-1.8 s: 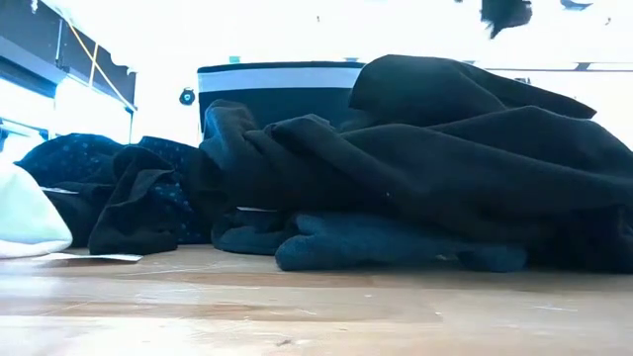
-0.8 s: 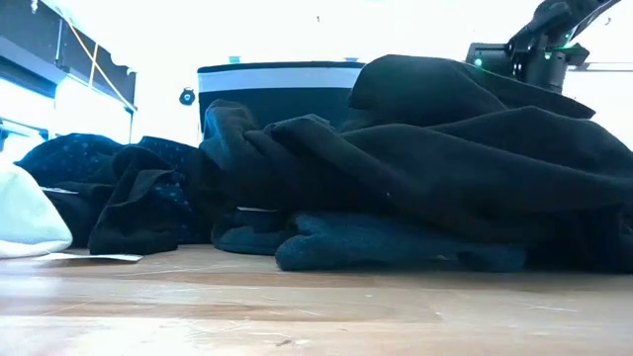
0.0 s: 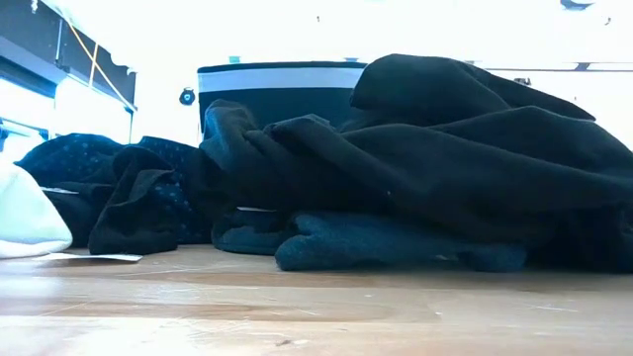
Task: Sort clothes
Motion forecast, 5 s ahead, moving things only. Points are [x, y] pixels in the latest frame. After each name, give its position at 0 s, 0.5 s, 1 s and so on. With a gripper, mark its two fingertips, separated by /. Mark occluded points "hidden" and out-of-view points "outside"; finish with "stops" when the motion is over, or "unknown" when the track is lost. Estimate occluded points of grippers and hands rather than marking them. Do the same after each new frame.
white sock: [22, 213] [22, 213] [22, 213] [22, 213] [22, 213] [22, 213] [22, 213] [22, 213] [22, 213] [22, 225] [18, 194]
striped fabric bin: [315, 144] [315, 144] [315, 144] [315, 144] [316, 144] [320, 144] [321, 144] [334, 143] stops
left gripper: outside outside outside outside outside outside outside outside outside [30, 150]/[43, 141] [5, 164]/[15, 158]
right gripper: outside outside outside [368, 36]/[384, 32] [372, 105]/[397, 108] [377, 110]/[393, 113] [372, 121]/[386, 124] [381, 148]/[396, 151] [342, 35]/[351, 43] [350, 26]/[359, 36] [351, 26]/[359, 35]

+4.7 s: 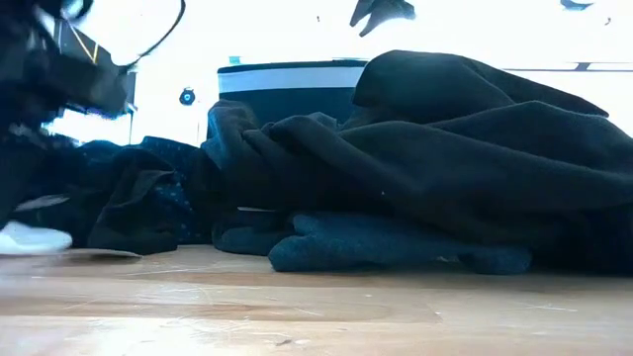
white sock: [22, 233] [16, 168] hidden hidden hidden hidden hidden hidden hidden hidden hidden
navy dotted shirt: [124, 188] [121, 190] [121, 190] [121, 190] [121, 190] [121, 190] [121, 190] [121, 190] [121, 185] [123, 150] [158, 112]
black socks: [104, 214] [99, 218] [99, 218] [99, 218] [99, 218] [99, 218] [99, 218] [99, 218] [98, 218] [93, 221] [89, 222]
left gripper: [0, 229]/[12, 214] [8, 121]/[18, 121] outside outside outside outside [225, 25]/[219, 18] [133, 92]/[150, 81] [106, 175]/[146, 170] [143, 61]/[159, 57] outside

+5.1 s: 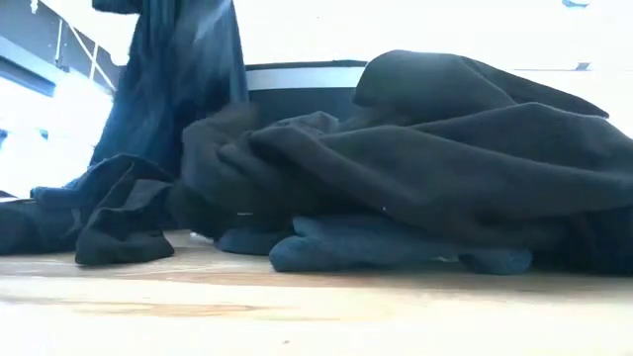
navy dotted shirt: [170, 104] [168, 79] [235, 61] [244, 52] [318, 40] [305, 42] [285, 42] [303, 64] [311, 88] [307, 105] [309, 109]
black socks: [89, 222] [73, 225] stops
large black garment: [431, 166] [415, 178] stops
left gripper: outside outside outside outside outside outside outside outside [322, 19]/[321, 11] [306, 12]/[294, 2] [291, 16]/[287, 7]

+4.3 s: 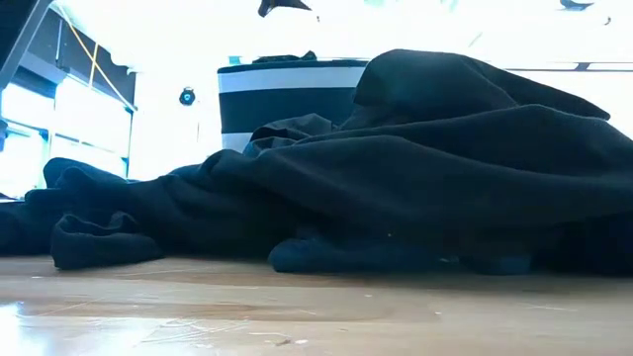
black socks: [73, 225] [73, 225] [73, 225] [73, 225] [73, 225] [73, 225] [73, 225] [69, 223] [126, 144] [218, 28] [336, 40]
left gripper: [312, 10]/[297, 0] [297, 14]/[290, 5] [282, 18]/[282, 11] [273, 21]/[278, 14] outside outside [10, 156]/[28, 152] [30, 175]/[45, 174] [46, 190]/[57, 190] outside [331, 6]/[338, 2]
right gripper: outside outside outside [357, 119]/[375, 121] [356, 156]/[371, 158] outside outside outside outside outside outside

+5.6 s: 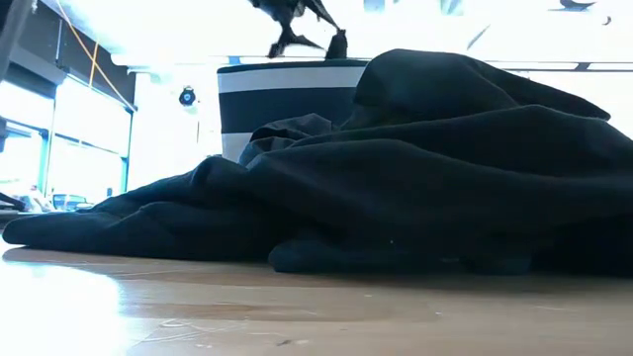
large black garment: [405, 181] [405, 181] [405, 181] [405, 181] [405, 181] [394, 159] [375, 123] [356, 87] [321, 74] [297, 59] [295, 44]
left gripper: [324, 49]/[340, 31] outside outside [195, 7]/[199, 5] [209, 80]/[226, 60] outside outside outside outside outside outside
right gripper: outside [351, 166]/[364, 168] [345, 144]/[358, 146] outside outside outside outside outside outside outside outside

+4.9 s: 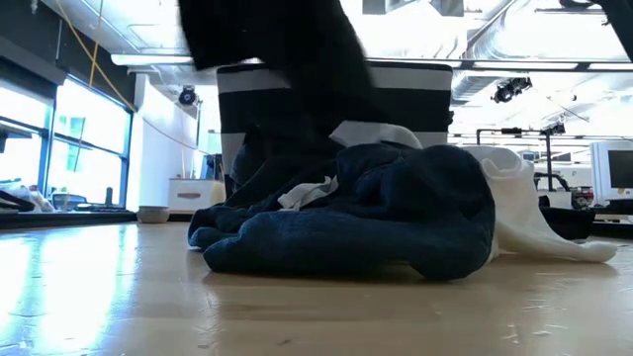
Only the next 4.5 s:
large black garment: [285, 44] [334, 42] [346, 67] [343, 95] [341, 99] [345, 108] hidden hidden hidden hidden
right gripper: outside outside [362, 14]/[370, 17] [367, 99]/[385, 104] [347, 31]/[354, 47] [361, 96]/[374, 102] [375, 115]/[388, 118] [382, 114]/[394, 117] outside [516, 71]/[564, 70]

